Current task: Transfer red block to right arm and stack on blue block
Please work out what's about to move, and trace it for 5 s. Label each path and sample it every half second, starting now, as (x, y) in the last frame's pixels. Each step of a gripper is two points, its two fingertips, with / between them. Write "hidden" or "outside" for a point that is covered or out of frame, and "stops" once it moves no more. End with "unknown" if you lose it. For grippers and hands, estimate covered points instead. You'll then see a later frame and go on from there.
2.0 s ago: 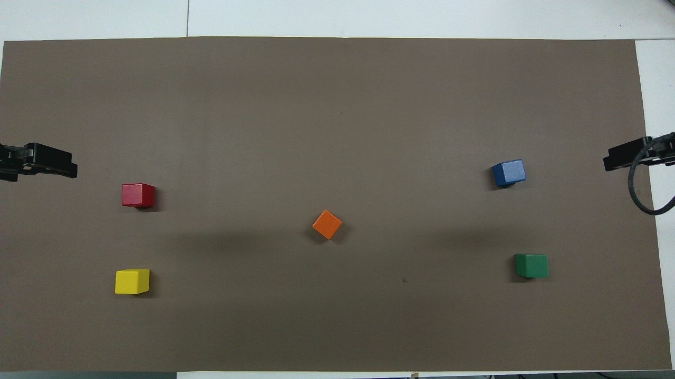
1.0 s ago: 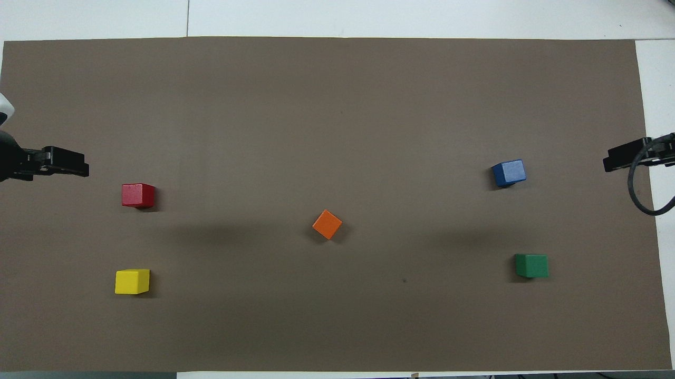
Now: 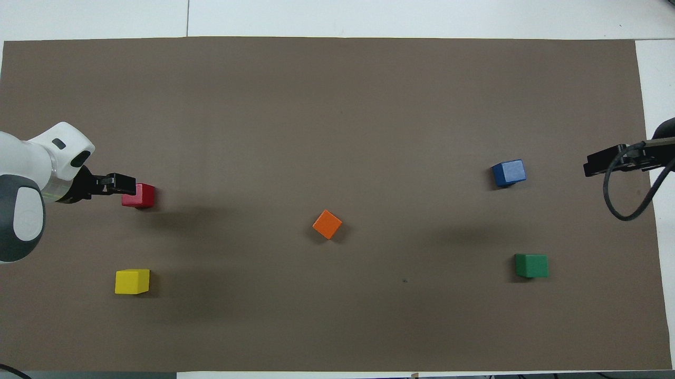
red block: (138, 196) (138, 196) (138, 196) (138, 196) (138, 196) (137, 190) (150, 174) (215, 168) (304, 161) (330, 150) (354, 158)
robot's left gripper: (130, 188)/(88, 193) (143, 191)/(104, 195) (150, 192)/(112, 196) (154, 193)/(117, 198) (153, 194)/(123, 197) (148, 190)/(127, 193) (160, 162)/(140, 175) (216, 153)/(202, 180) (314, 143)/(314, 174) (329, 133)/(339, 160) (356, 145)/(368, 169)
robot's right gripper: (642, 165)/(589, 169) (590, 165)/(546, 167) (521, 165)/(502, 172) (493, 184)/(504, 187) (469, 199)/(491, 190) (448, 187)/(475, 170) (424, 187)/(454, 169) (416, 193)/(447, 175) (394, 191)/(422, 173) (381, 191)/(407, 173) (373, 191)/(396, 172)

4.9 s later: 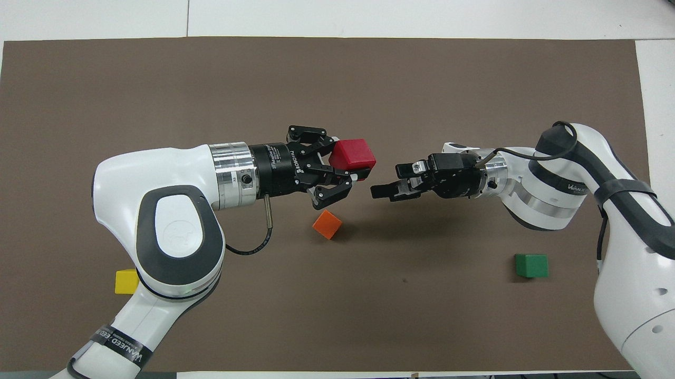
red block: (352, 156) (369, 170) (377, 178) (379, 181) (378, 181) (376, 183) (374, 183) (373, 182) (375, 169) (403, 149) (467, 145)
robot's left gripper: (353, 143)/(365, 167) (373, 156)/(384, 183) (383, 165)/(393, 193) (381, 165)/(391, 193) (381, 165)/(391, 193) (371, 155)/(388, 204) (335, 142)/(347, 192) (254, 149)/(253, 199) (193, 172)/(176, 214) (153, 183)/(119, 213) (125, 185)/(81, 202)
robot's right gripper: (373, 191)/(396, 172) (373, 190)/(396, 172) (368, 190)/(390, 172) (365, 184)/(379, 172) (365, 183)/(378, 172) (363, 183)/(376, 171) (363, 182)/(375, 172) (363, 181)/(375, 171) (365, 168)/(375, 156) (398, 150)/(396, 138) (474, 141)/(460, 132)

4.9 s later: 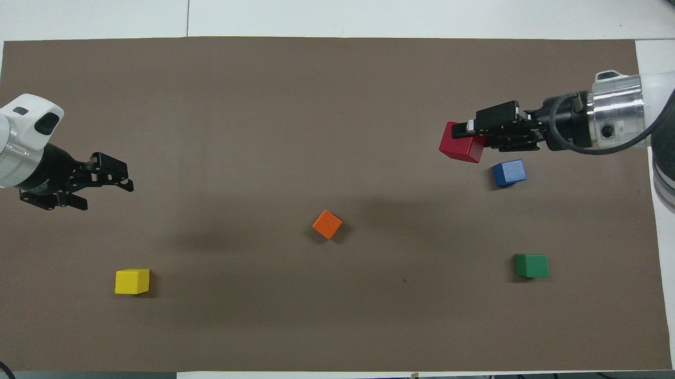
red block: (462, 142) (502, 169) (528, 188) (530, 186) (534, 173) (537, 160) (533, 159) (526, 167) stops
robot's left gripper: (127, 186)/(85, 204) (101, 180)/(52, 196) (108, 183)/(56, 195) (103, 182)/(52, 195) (104, 175)/(52, 188) (108, 168)/(55, 179) stops
robot's right gripper: (463, 143)/(451, 133) (528, 155)/(504, 151) (536, 189)/(512, 186) (540, 180)/(517, 181) (544, 167)/(521, 168) (545, 154)/(521, 156) (540, 151)/(517, 153) (534, 160)/(512, 162) stops

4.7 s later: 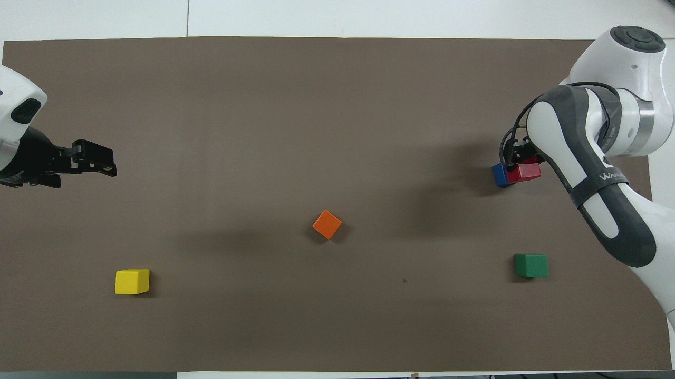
robot's left gripper: (108, 170)/(55, 181) (94, 169)/(42, 183) (69, 170)/(17, 187) (123, 172)/(70, 181) (123, 171)/(70, 181) (114, 160)/(62, 172) (113, 153)/(61, 166) (116, 157)/(64, 169) (116, 159)/(64, 172) (116, 159)/(64, 172) (102, 162)/(48, 174)

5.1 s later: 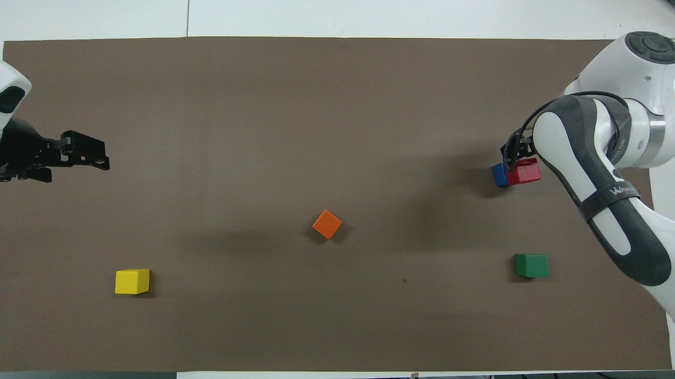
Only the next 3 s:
robot's left gripper: (101, 164)/(46, 176) (89, 165)/(34, 179) (62, 166)/(8, 183) (78, 165)/(23, 180) (106, 167)/(50, 177) stops
robot's right gripper: (545, 156)/(507, 161) (578, 139)/(534, 145) (631, 156)/(577, 164) (661, 172)/(604, 179) (661, 173)/(604, 179) (660, 173)/(603, 179) (667, 174)/(611, 179)

